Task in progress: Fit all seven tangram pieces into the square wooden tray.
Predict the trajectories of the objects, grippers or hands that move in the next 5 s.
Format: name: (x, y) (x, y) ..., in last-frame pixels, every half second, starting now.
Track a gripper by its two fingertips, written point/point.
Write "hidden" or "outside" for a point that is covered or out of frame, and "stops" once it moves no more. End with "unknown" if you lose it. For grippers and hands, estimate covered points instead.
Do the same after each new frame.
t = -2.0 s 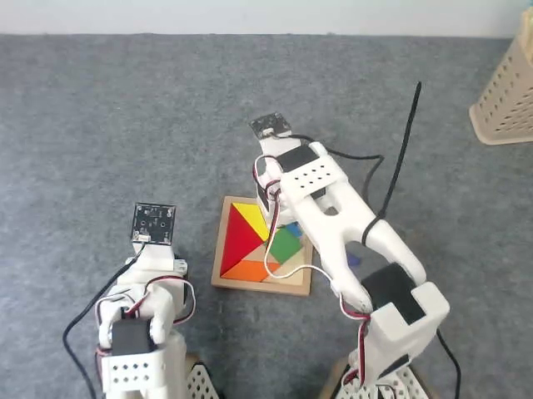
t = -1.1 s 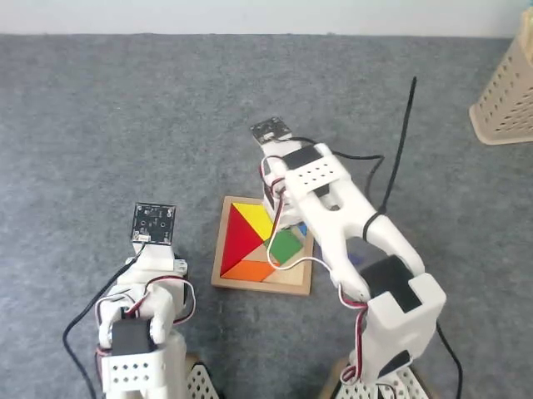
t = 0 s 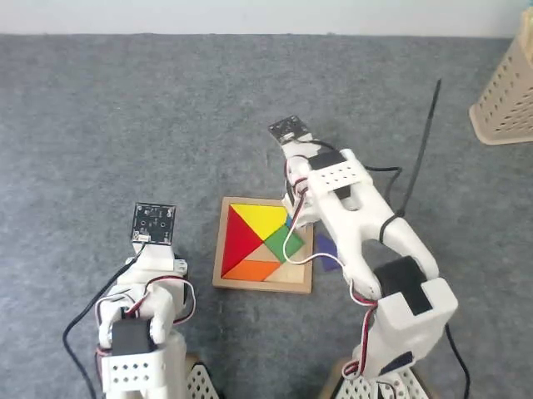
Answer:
right gripper: (301, 217)/(308, 214) (294, 219)/(300, 215) (286, 221)/(292, 217) (281, 222)/(286, 218) (283, 222)/(289, 217) (286, 221)/(291, 217) (283, 223)/(287, 218) (277, 225)/(280, 220) (273, 227)/(275, 220) (296, 214)/(300, 209) (296, 228)/(302, 224)

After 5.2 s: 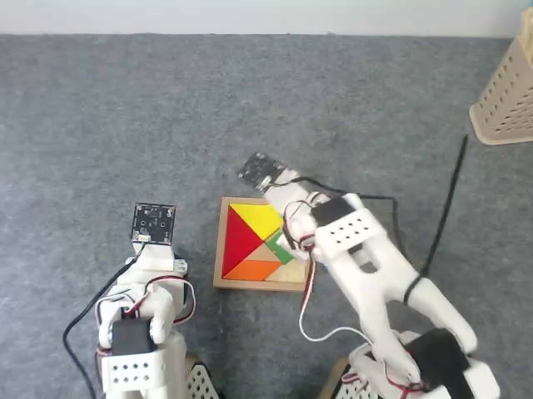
small blue triangle: hidden hidden hidden (295, 222) (276, 224) (268, 224) (267, 224) (271, 223) (273, 221) hidden hidden
right gripper: (293, 238)/(298, 233) (286, 245)/(291, 240) (291, 218)/(297, 213) (306, 224)/(312, 219) (288, 223)/(294, 218) (278, 230)/(284, 225) (274, 242)/(279, 237) (282, 232)/(288, 227) (281, 219)/(286, 214) (271, 215)/(276, 210) (276, 218)/(282, 214)

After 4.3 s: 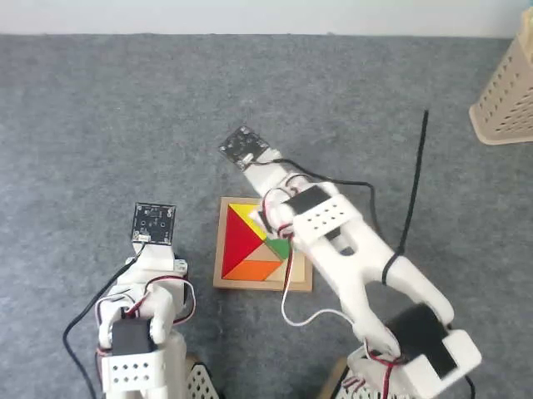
right gripper: (268, 214)/(274, 209) (274, 217)/(280, 212) (280, 220)/(286, 216) (288, 222)/(294, 217) (298, 216)/(303, 212) (289, 211)/(295, 207) (274, 210)/(280, 206) (273, 221)/(279, 216) (276, 222)/(282, 217) (284, 224)/(289, 219) (286, 227)/(290, 221)

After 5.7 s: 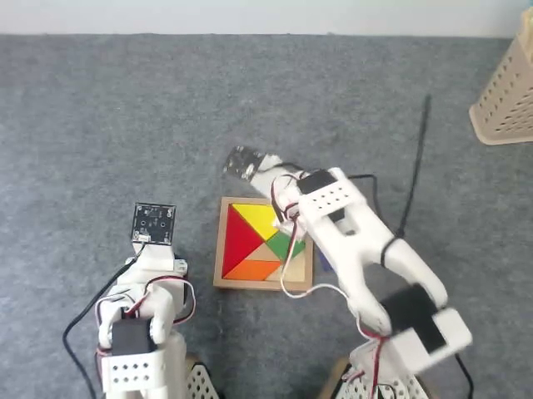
right gripper: (287, 225)/(291, 219) (297, 209)/(302, 204) (293, 210)/(299, 206) (289, 217)/(295, 213) (293, 228)/(299, 224) (290, 234)/(296, 230) (294, 229)/(300, 225) (333, 227)/(340, 223) (323, 261)/(331, 256) (335, 259)/(346, 252) (355, 254)/(372, 247)

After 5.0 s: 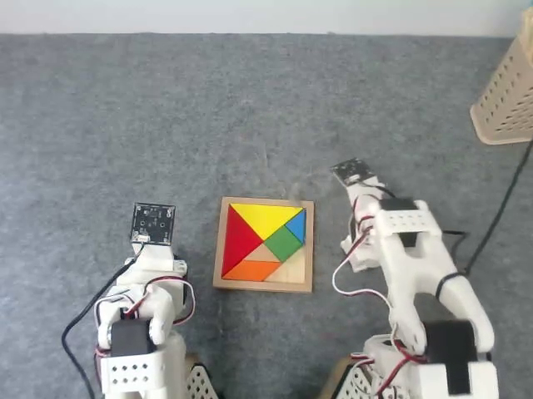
purple triangle: hidden (366, 252) (376, 251) (385, 249) (388, 243) (332, 222) hidden hidden (283, 235) (283, 237) (289, 247)
right gripper: (355, 254)/(372, 247) (342, 244)/(364, 236) (354, 238)/(380, 232) (371, 242)/(397, 238) (378, 243)/(399, 240) (323, 227)/(342, 221) (288, 229)/(307, 224) (266, 236)/(286, 232) (275, 216)/(295, 205) (280, 226)/(295, 217) (285, 239)/(296, 233)

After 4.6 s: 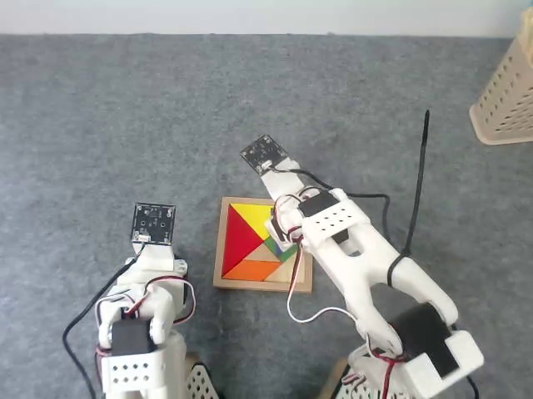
purple triangle: (283, 237) (290, 250) (296, 259) (290, 258) (286, 250) (288, 247) (289, 246) (288, 247) (287, 249) (289, 252) (291, 254)
right gripper: (281, 229)/(294, 221) (286, 242)/(296, 236) (287, 241)/(295, 236) (275, 244)/(281, 239) (273, 236)/(280, 231) (280, 231)/(287, 226) (292, 234)/(298, 229) (302, 238)/(309, 234) (297, 242)/(303, 238) (295, 247)/(302, 243) (293, 252)/(300, 248)

